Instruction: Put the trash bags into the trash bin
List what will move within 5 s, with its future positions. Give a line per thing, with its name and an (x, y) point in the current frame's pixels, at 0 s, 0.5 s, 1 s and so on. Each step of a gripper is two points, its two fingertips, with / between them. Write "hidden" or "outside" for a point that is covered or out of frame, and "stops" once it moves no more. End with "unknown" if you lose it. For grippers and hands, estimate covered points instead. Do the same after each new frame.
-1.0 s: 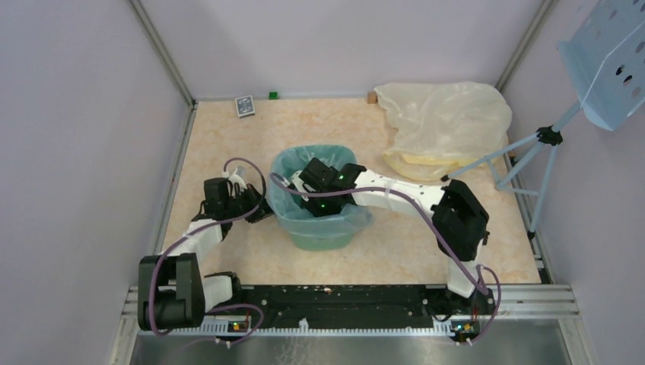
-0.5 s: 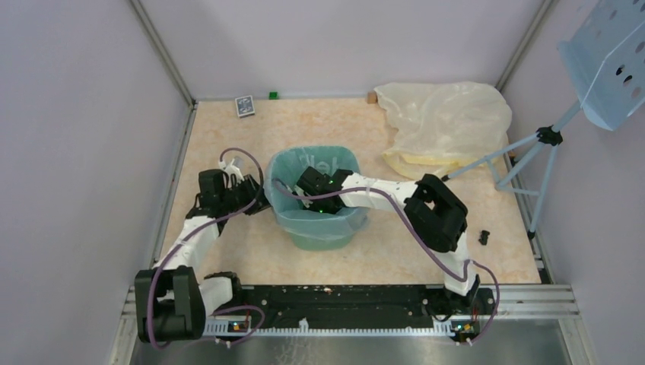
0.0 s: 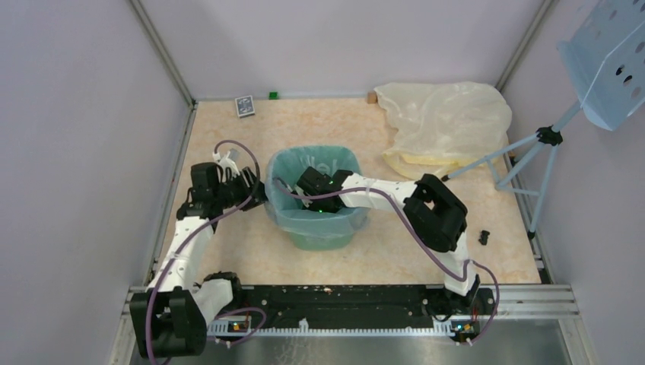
green trash bin lined with blue bag: (316, 197) (317, 197) (317, 197) (317, 197) (317, 197) (320, 200) (322, 188) (329, 151) (337, 144) stops
robot's left gripper: (271, 197)/(278, 193) (272, 200)/(278, 197) (262, 203)/(276, 197) (233, 183)/(257, 174) (255, 180)/(276, 173) (270, 177)/(279, 175) (277, 162)/(277, 162) (291, 119)/(291, 119) (291, 106)/(315, 106) (231, 158)/(260, 151) (246, 184)/(272, 181)
robot's right gripper: (325, 232)/(325, 232) (321, 223)/(321, 223) (311, 186)/(320, 178) (345, 160)/(366, 152) (352, 168)/(354, 167) (346, 164)/(357, 160) (361, 148)/(379, 143) (389, 158)/(413, 155) (408, 188)/(430, 188) (417, 182)/(442, 183) (437, 179)/(464, 183)

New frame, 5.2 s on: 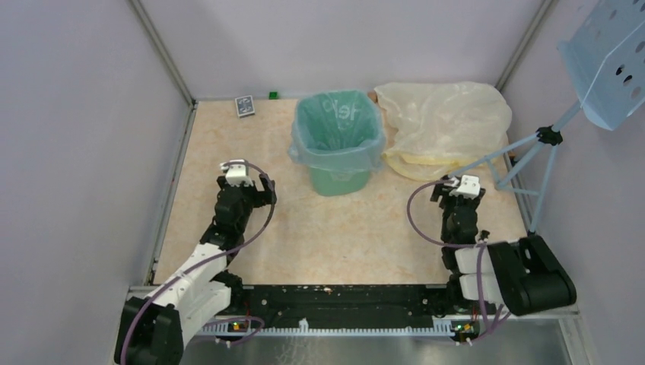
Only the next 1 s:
robot's left gripper: (246, 183)/(272, 181) (231, 185)/(257, 182) (241, 178)/(267, 180)

